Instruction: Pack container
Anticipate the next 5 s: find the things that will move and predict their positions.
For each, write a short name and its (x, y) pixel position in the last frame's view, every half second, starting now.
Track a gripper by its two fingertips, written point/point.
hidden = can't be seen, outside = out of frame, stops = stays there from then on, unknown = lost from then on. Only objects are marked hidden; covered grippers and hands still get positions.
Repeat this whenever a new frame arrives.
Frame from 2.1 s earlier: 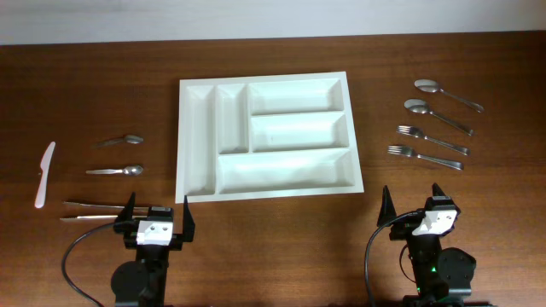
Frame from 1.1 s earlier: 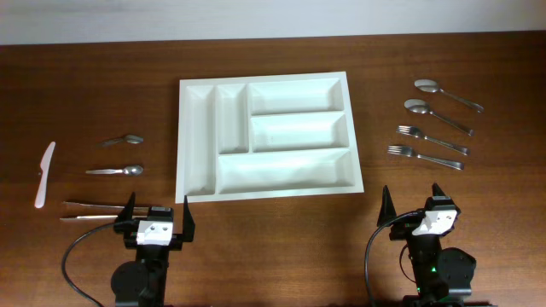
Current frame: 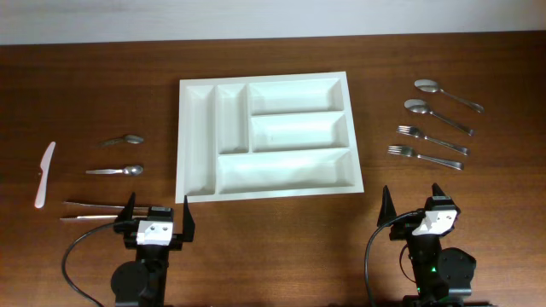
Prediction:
robot's right gripper: (387, 187)/(433, 186) (387, 188)/(432, 185) (400, 182)/(448, 183) (461, 121)/(524, 130) (408, 110)/(459, 117) (496, 128)/(525, 172) (494, 138)/(515, 185) (468, 156)/(477, 195) (460, 152)/(456, 187) (458, 137)/(454, 174) (442, 151)/(441, 183)

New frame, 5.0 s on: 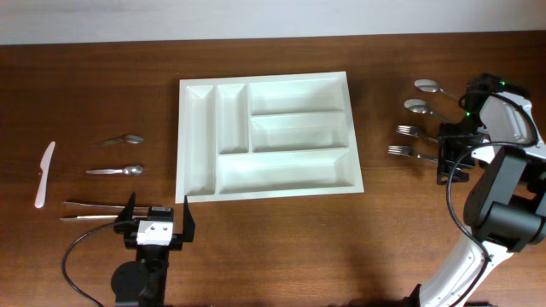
robot's right gripper: (442, 151)/(441, 183) (442, 150)/(441, 182) (444, 153)/(443, 185) (446, 151)/(445, 183) (446, 150)/(445, 183) (443, 149)/(442, 181) (437, 155)/(438, 186) (438, 150)/(438, 181) (434, 148)/(435, 180) stops

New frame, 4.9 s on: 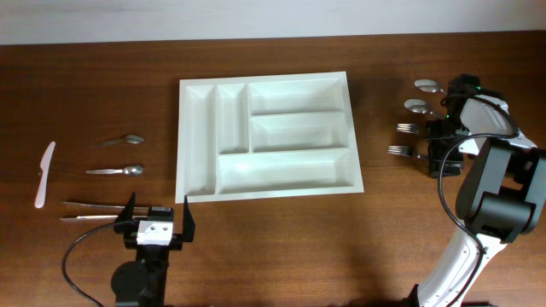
metal fork: (423, 156) (423, 156) (423, 156) (423, 156) (423, 156) (423, 156) (423, 162) (424, 165) (428, 166) (426, 120) (358, 92)
robot's right gripper: (432, 146)/(435, 178) (431, 146)/(435, 179) (430, 146)/(436, 179) (427, 146)/(433, 179) (426, 147)/(430, 179) (425, 156)/(427, 174) (426, 164)/(427, 171) (428, 168)/(428, 168) (434, 168)/(434, 169) (429, 118)/(429, 118) (358, 82)/(358, 82)

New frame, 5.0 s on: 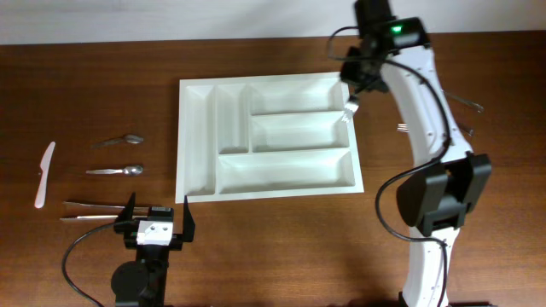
metal fork: (358, 92) (322, 100) (320, 106) (320, 147) (314, 147) stops
robot's right gripper: (358, 82)/(358, 82) (325, 91)/(326, 92) (322, 83)/(325, 87) (316, 87)/(319, 92) (321, 93)/(325, 99) (368, 119)/(375, 122) (344, 133)/(345, 133) (345, 165)/(345, 165) (322, 170)/(322, 170) (315, 173)/(315, 173) (312, 170)/(312, 170)

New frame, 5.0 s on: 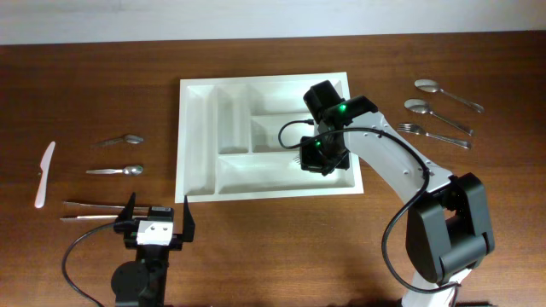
metal fork: (314, 147) (314, 147) (315, 146) (314, 145) (313, 142) (306, 138) (303, 138) stops
robot's right gripper: (312, 170)/(312, 170) (310, 167)/(310, 167) (307, 172)/(307, 172) (303, 173)/(303, 173) (297, 172)/(298, 172) (290, 156)/(293, 156) (305, 120)/(332, 124) (418, 62)/(448, 92) (447, 80)/(452, 119) (443, 98)/(445, 133) (443, 108)/(447, 141)

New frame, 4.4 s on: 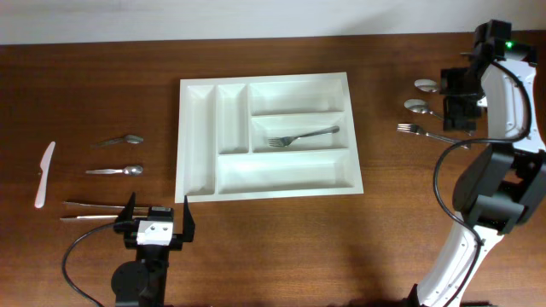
robot's right gripper: (445, 92)/(447, 129) (443, 107)/(447, 140) (441, 110)/(444, 143) (441, 112)/(442, 145) (437, 119)/(438, 150) (435, 120)/(438, 151) (435, 125)/(439, 155) (434, 122)/(438, 153) (433, 123)/(437, 153) (433, 132)/(435, 146) (433, 138)/(434, 143)

